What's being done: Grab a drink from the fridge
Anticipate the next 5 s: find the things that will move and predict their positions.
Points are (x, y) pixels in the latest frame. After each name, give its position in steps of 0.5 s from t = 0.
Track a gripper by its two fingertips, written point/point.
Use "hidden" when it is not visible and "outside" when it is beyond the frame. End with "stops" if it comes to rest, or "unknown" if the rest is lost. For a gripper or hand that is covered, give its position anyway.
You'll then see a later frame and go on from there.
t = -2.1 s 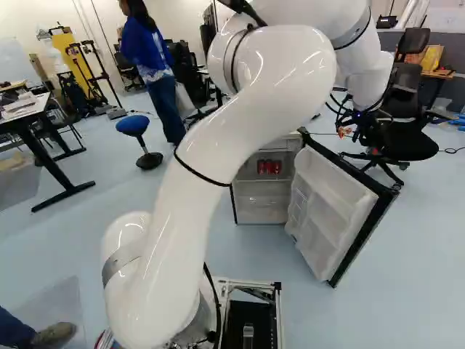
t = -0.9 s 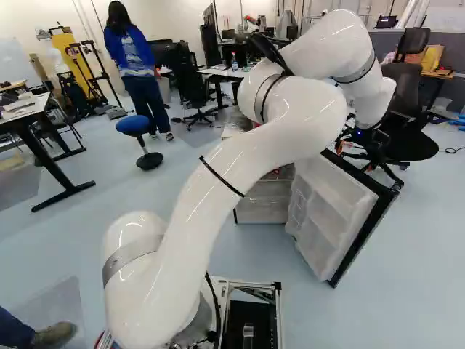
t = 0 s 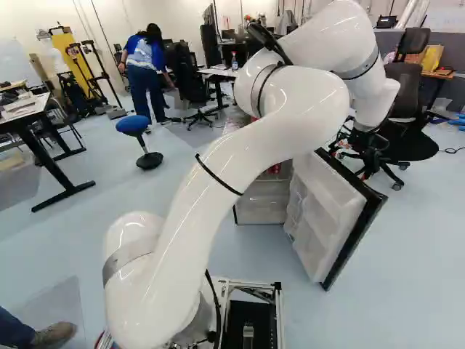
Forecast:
black mini fridge door: (331, 213) (307, 214) (291, 208) (278, 203) (273, 200) (269, 197) (266, 194) (264, 192) stops
robot gripper: (328, 157)/(358, 181) (324, 168)/(354, 188) (316, 173)/(346, 195) (311, 181)/(343, 202) (311, 191)/(348, 208) (312, 197)/(354, 206) (309, 195)/(352, 198) (302, 192)/(342, 188) (292, 186)/(329, 180) (280, 186)/(316, 178) (272, 187)/(306, 177)

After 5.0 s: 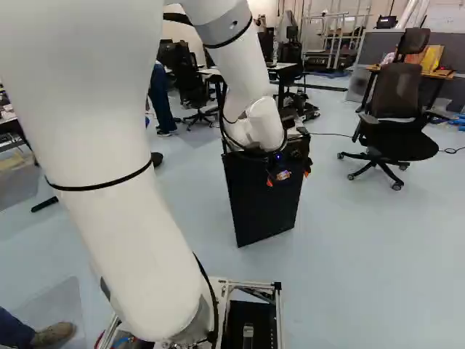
robot gripper: (272, 187)/(306, 177) (267, 185)/(302, 175) (265, 182)/(298, 172) (264, 179)/(295, 168) (263, 177)/(293, 165) (261, 173)/(290, 162) (259, 170)/(287, 158) (256, 167)/(284, 154) (255, 164)/(282, 151) stops

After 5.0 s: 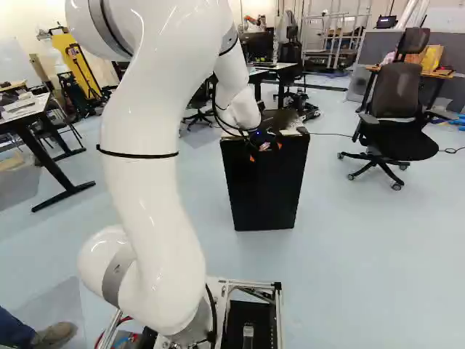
robot gripper: (254, 161)/(280, 148) (253, 159)/(279, 147) (251, 157)/(277, 144) (251, 159)/(277, 145) (243, 152)/(270, 138) (234, 142)/(263, 132) (229, 133)/(261, 128) (229, 127)/(262, 127) (233, 125)/(264, 125) (238, 125)/(267, 125) (243, 125)/(269, 125)

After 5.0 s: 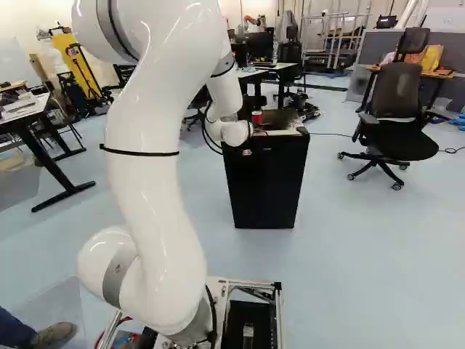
red soda can: (256, 121) (256, 121) (257, 121) (257, 115) (256, 111) (254, 112) (248, 115) (238, 121) (226, 132) (217, 143) (213, 152)
robot gripper: (243, 125)/(269, 125) (248, 124)/(266, 124) (252, 123)/(263, 123) (252, 118)/(263, 118) (251, 114)/(262, 114) (248, 115)/(260, 115) (242, 118)/(254, 118) (231, 124)/(244, 124) (219, 135)/(233, 135) (210, 146)/(225, 146) (205, 154)/(221, 154)

